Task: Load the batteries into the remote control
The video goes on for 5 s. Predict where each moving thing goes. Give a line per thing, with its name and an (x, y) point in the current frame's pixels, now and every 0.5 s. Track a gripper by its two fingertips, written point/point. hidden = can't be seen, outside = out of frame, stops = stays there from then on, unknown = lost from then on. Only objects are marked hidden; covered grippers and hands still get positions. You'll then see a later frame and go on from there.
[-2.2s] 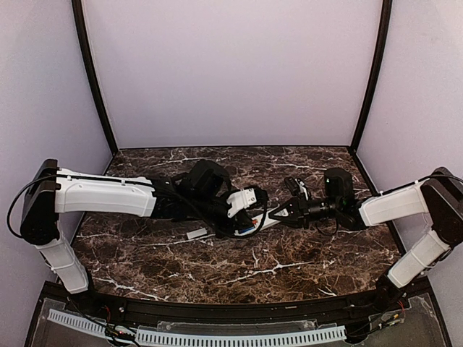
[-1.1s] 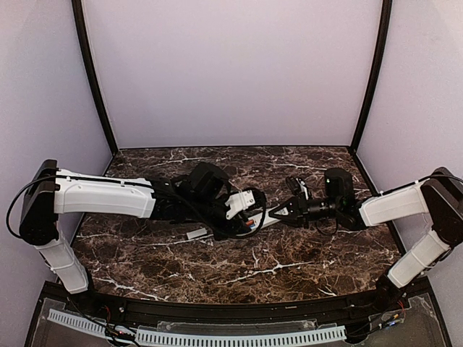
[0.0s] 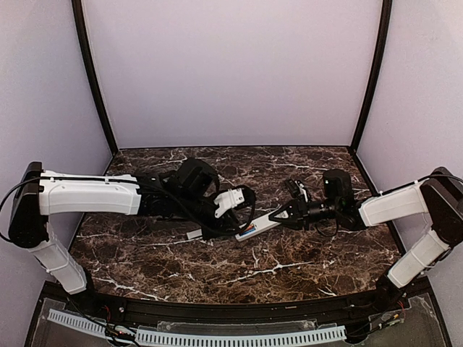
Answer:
orange battery: (247, 228) (248, 230) (248, 231) (248, 231) (249, 232) (249, 228) (251, 221) stops
robot's left gripper: (238, 224)/(240, 231) (244, 229)/(245, 233) (242, 230)/(243, 233) (241, 232)/(242, 237) (240, 234)/(240, 237) (240, 229)/(241, 232) (246, 222)/(247, 225) stops

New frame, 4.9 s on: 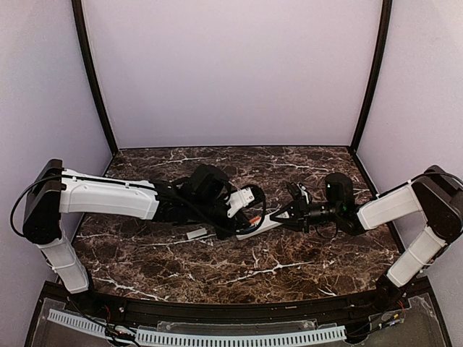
white remote control: (262, 224) (262, 224) (262, 224) (263, 225) (262, 226) (261, 225) (257, 229) (250, 242) (245, 252) stops
orange battery: (253, 220) (253, 221) (252, 223) (250, 226) (249, 228) (247, 228) (244, 234) (237, 252) (233, 262) (231, 263) (230, 264)
blue battery: (248, 231) (248, 231) (249, 231) (250, 231) (249, 232) (248, 232) (245, 238) (239, 255) (236, 265) stops
robot's left gripper: (248, 223)/(249, 225) (247, 224)/(249, 226) (248, 226)/(249, 228) (245, 223)/(248, 230) (245, 221)/(249, 232) (240, 208)/(247, 220) (236, 224)/(236, 236) (238, 245)/(234, 256) (238, 247)/(235, 256) (241, 251)/(238, 258) (241, 254)/(239, 259)
robot's right gripper: (271, 218)/(272, 221) (272, 218)/(272, 221) (271, 218)/(272, 221) (272, 219)/(273, 222) (271, 220)/(272, 223) (271, 219)/(272, 222) (265, 219)/(266, 221) (255, 234)/(256, 236) (251, 243)/(252, 245) stops

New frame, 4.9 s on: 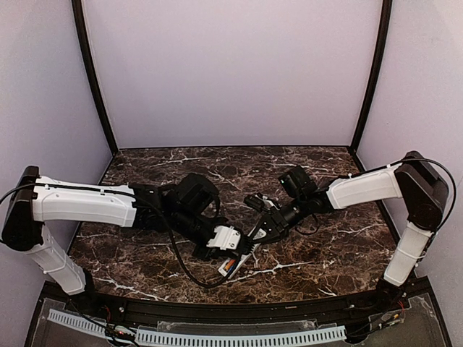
white remote control: (242, 253) (242, 253) (243, 253) (244, 249) (250, 240) (251, 232) (252, 216) (254, 211) (255, 210) (257, 209) (260, 208)
orange battery: (230, 264) (230, 264) (231, 264) (231, 261) hidden (238, 239) (239, 223) (241, 218) (242, 217) (243, 216) (246, 214)
blue battery: (233, 266) (233, 266) (233, 266) (234, 263) hidden (241, 241) (241, 226) (242, 221) (243, 220) (245, 219) (248, 217)
robot's left gripper: (241, 254)/(239, 259) (239, 257)/(239, 259) (240, 259)/(239, 259) (242, 259)/(241, 260) (234, 261)/(232, 266) (229, 206)/(230, 225) (232, 195)/(243, 205) (239, 206)/(249, 213) (240, 209)/(245, 212) stops
robot's right gripper: (249, 243)/(250, 245) (249, 244)/(250, 245) (250, 242)/(251, 244) (251, 239)/(252, 240) (254, 235)/(255, 236) (259, 224)/(260, 225) (261, 208)/(263, 208) (261, 204)/(263, 205) (262, 204)/(264, 204) (265, 203)/(266, 203) (267, 204)/(268, 204)

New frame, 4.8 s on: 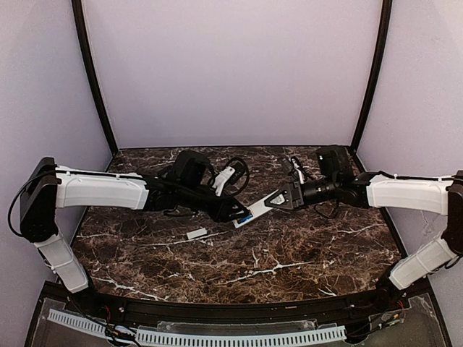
white remote control: (258, 209) (264, 206) (272, 207) (271, 211) (270, 214) (268, 218) (268, 219) (268, 219) (268, 218) (268, 218) (265, 224)
orange battery: (244, 215) (249, 211) (259, 212) (258, 216) (257, 219) (255, 222) (255, 223) (255, 223) (255, 223) (255, 223) (252, 229)
blue battery: (245, 218) (251, 215) (260, 215) (260, 219) (258, 222) (257, 225) (256, 227) (256, 227) (257, 226) (257, 226) (253, 231)
white battery cover: (197, 233) (197, 233) (197, 233) (197, 233) (198, 233) (201, 233) hidden (202, 233) (203, 235) (203, 236) (206, 232)
robot's left gripper: (242, 209)/(247, 213) (233, 204)/(242, 211) (200, 202)/(211, 214) (189, 223)/(196, 236) (194, 228)/(198, 237) (200, 232)/(204, 240) (197, 227)/(203, 238) (197, 230)/(202, 239) (199, 234)/(202, 241) (199, 235)/(202, 240) (201, 231)/(204, 237)
robot's right gripper: (265, 203)/(267, 204) (269, 202)/(271, 203) (280, 202)/(282, 203) (279, 206)/(281, 207) (279, 207)/(280, 208) (277, 212)/(279, 213) (276, 212)/(278, 214) (276, 212)/(278, 214) (277, 211)/(279, 213) (278, 212)/(279, 213) (274, 219)/(275, 221)

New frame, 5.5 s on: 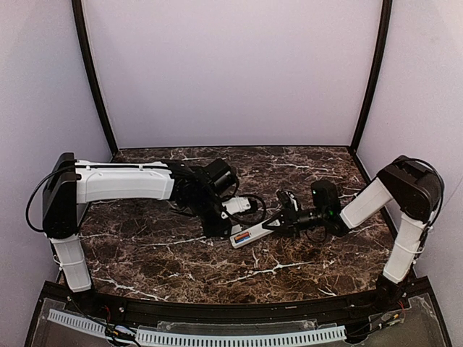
white remote control: (255, 233) (254, 234) (253, 234) (253, 240) (252, 242) stops
orange battery: (242, 236) (240, 236) (240, 236) (240, 242) (239, 245) (239, 246) (239, 246) (238, 247) (238, 247) (238, 247) hidden
blue battery: (242, 239) (241, 239) (240, 239) (241, 246) (240, 248) (239, 249) (240, 249) (240, 249) (239, 249) (239, 249) hidden
white battery cover: (231, 231) (214, 242) (189, 256) stops
robot's left gripper: (226, 229)/(228, 235) (231, 232)/(233, 238) (229, 231)/(232, 242) (221, 223)/(227, 234) (228, 238)/(232, 248) (231, 240)/(234, 246) (232, 243)/(234, 249) (236, 242)/(239, 250) (240, 239)/(244, 246) (232, 234)/(238, 249) (240, 233)/(246, 251)
robot's right gripper: (263, 227)/(264, 229) (260, 227)/(261, 230) (261, 228)/(262, 231) (262, 233)/(263, 235) (260, 236)/(261, 238) stops

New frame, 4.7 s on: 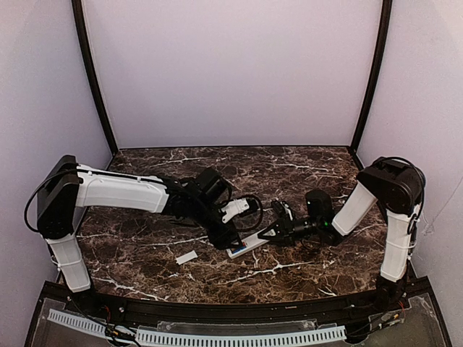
white battery cover: (187, 257) (187, 257) (187, 257) (187, 257) (187, 257) (187, 257) (187, 257) (187, 257) (187, 258) (188, 259) (196, 253)
robot's left gripper: (235, 230)/(241, 247) (239, 236)/(245, 252) (237, 240)/(240, 250) (235, 243)/(237, 253) (234, 231)/(240, 257) (174, 170)/(197, 183) (148, 180)/(173, 184) (136, 193)/(162, 196) (134, 191)/(160, 193) (135, 191)/(161, 193) (141, 199)/(165, 201)
robot's right gripper: (259, 237)/(260, 239) (258, 236)/(259, 239) (259, 230)/(264, 238) (275, 210)/(282, 216) (285, 188)/(295, 188) (253, 176)/(259, 159) (205, 246)/(203, 224) (190, 261)/(186, 241) (191, 265)/(188, 251) (193, 263)/(191, 256) (200, 258)/(199, 252)

